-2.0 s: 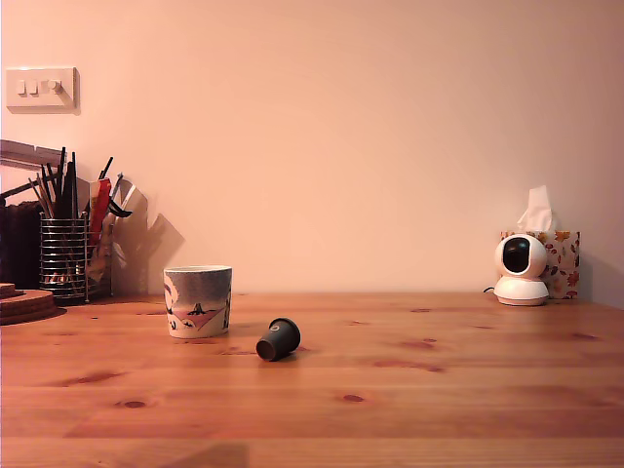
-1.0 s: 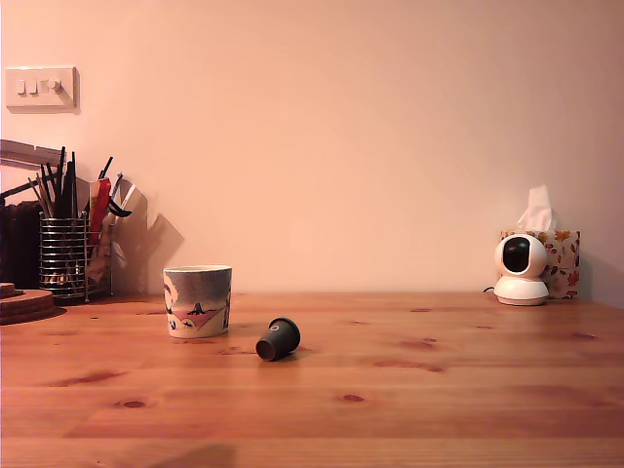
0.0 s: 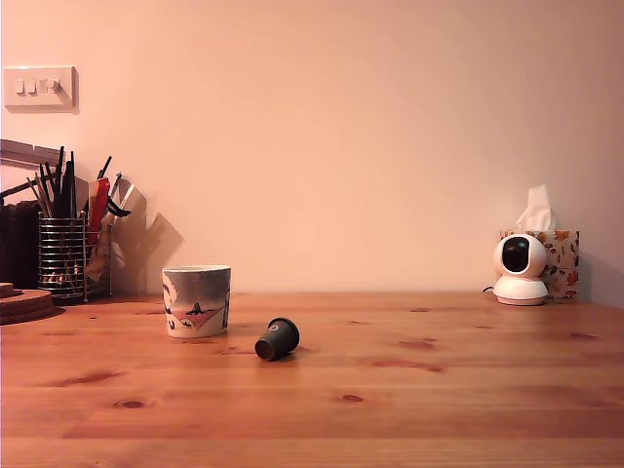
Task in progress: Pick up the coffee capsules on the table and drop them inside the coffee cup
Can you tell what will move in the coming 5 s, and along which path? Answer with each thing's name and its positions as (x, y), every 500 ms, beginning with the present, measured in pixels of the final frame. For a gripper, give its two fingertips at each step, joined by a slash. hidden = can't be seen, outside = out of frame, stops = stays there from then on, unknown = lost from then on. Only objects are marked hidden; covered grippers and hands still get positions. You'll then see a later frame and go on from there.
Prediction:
gripper: outside (5, 134)/(21, 114) (64, 164)/(92, 133) (113, 223)/(145, 209) (129, 279)/(169, 272) (177, 315)/(217, 311) (212, 318)/(251, 317) (229, 323)/(268, 322) (249, 327)/(286, 327) (254, 343)/(291, 344) (262, 351)/(285, 353)

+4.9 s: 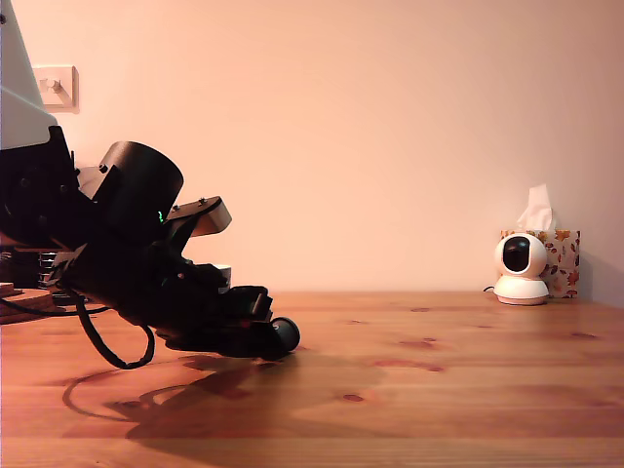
dark grey coffee capsule: (278, 339) (283, 331) (287, 279) (257, 254) (228, 229) (198, 204) (199, 219) (200, 237) (199, 257) (199, 257) hidden
gripper: (259, 351)/(287, 352) (270, 342)/(285, 343) (271, 283)/(285, 282) (223, 236)/(237, 235) (187, 220)/(201, 218) (181, 213)/(196, 210) (176, 222)/(190, 218) (186, 251)/(201, 247) (184, 266)/(199, 262) (184, 266)/(199, 262) (170, 268)/(205, 261)

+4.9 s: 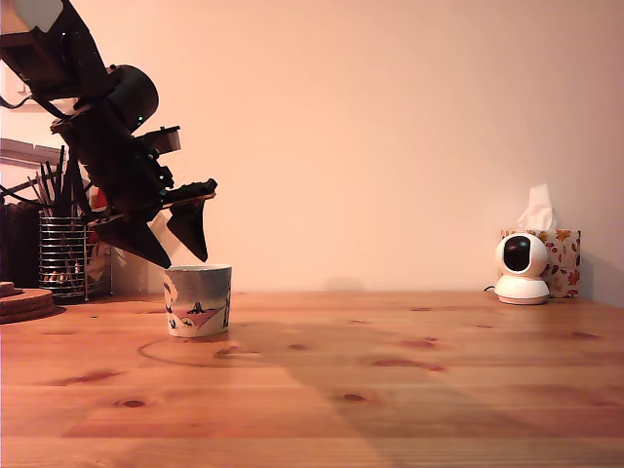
blue coffee capsule: hidden hidden hidden hidden (517, 434) (270, 367) (234, 344) stops
gripper: (170, 268)/(205, 261) (176, 262)/(194, 259) (186, 176)/(186, 176) (165, 163)/(166, 163) (121, 181)/(121, 181) (89, 178)/(89, 178) (108, 146)/(108, 145) (130, 130)/(131, 130) (124, 199)/(124, 198) (97, 235)/(98, 234) (64, 243)/(64, 243)

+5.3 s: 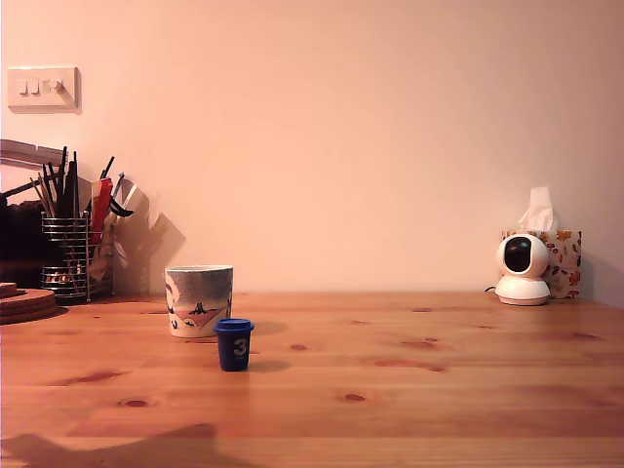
gripper: (58, 252)/(58, 252) (51, 259)/(73, 254) (53, 264)/(92, 258) (73, 279)/(114, 277) (92, 324)/(132, 326) (151, 352)/(190, 355) (195, 355)/(233, 360) (217, 360)/(255, 365) (233, 342)/(270, 346) (237, 358)/(265, 361) (243, 358)/(258, 360)

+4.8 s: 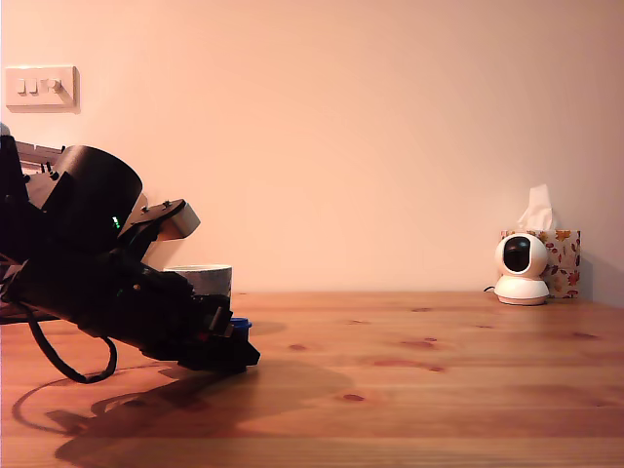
blue coffee capsule: (234, 344) (231, 344) (213, 317) (186, 272) (159, 227) (141, 180) (167, 213) (181, 219) (183, 225) (185, 231) hidden
gripper: (243, 359)/(258, 361) (243, 359)/(258, 361) (229, 301)/(244, 300) (169, 286)/(186, 283) (158, 249)/(175, 245) (144, 199)/(161, 194) (171, 232)/(187, 228) (188, 239)/(203, 236) (192, 246)/(206, 243) (190, 249)/(206, 246) (186, 253)/(219, 246)

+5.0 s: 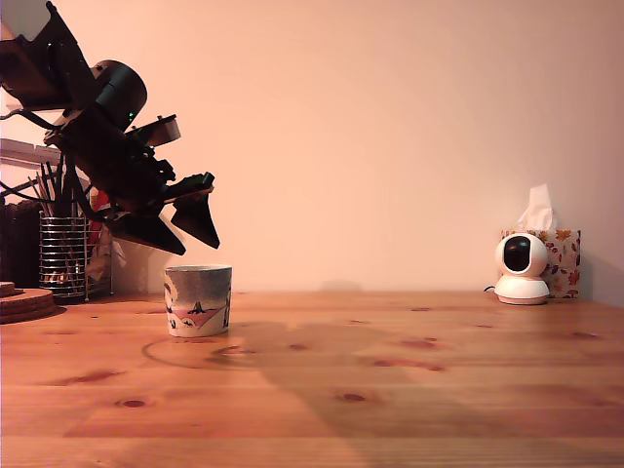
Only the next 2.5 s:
gripper: (186, 253)/(219, 246) (191, 258)/(208, 254) (191, 197)/(191, 197) (142, 174)/(142, 174) (66, 168)/(67, 167) outside

